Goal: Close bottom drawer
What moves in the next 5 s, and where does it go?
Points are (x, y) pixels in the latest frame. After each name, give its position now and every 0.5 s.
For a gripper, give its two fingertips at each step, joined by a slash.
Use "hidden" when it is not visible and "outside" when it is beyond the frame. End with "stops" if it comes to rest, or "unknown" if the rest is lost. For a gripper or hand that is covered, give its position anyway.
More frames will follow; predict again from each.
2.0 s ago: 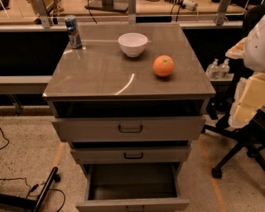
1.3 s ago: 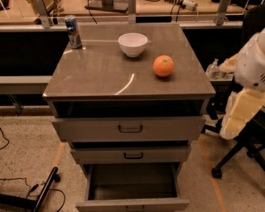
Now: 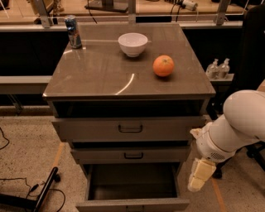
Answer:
robot gripper with yellow fingers: (192, 190)/(190, 132) (184, 189)/(182, 137) (179, 195)/(177, 148) (177, 201)/(175, 158) (175, 201)/(172, 159) (172, 209)/(168, 169) (172, 210)/(167, 179) (174, 210)/(167, 190) (174, 210)/(167, 201) (174, 210)/(167, 210) (171, 210)/(166, 210)

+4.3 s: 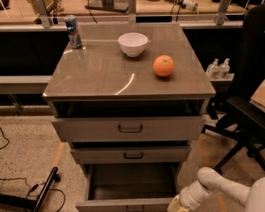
grey drawer with black handle: (132, 188) (132, 188) (132, 188) (132, 188) (132, 188) (132, 186) (132, 184) (132, 181) (132, 176) (132, 174) (132, 172)
robot gripper with yellow fingers: (174, 210)/(168, 210) (172, 210)/(166, 210) (170, 210)/(165, 210) (167, 210)/(164, 210) (165, 210)/(161, 210) (163, 210)/(161, 210) (162, 208)/(160, 206) (161, 203)/(159, 200) (160, 197)/(158, 195) (159, 193)/(158, 190) (159, 188)/(157, 185)

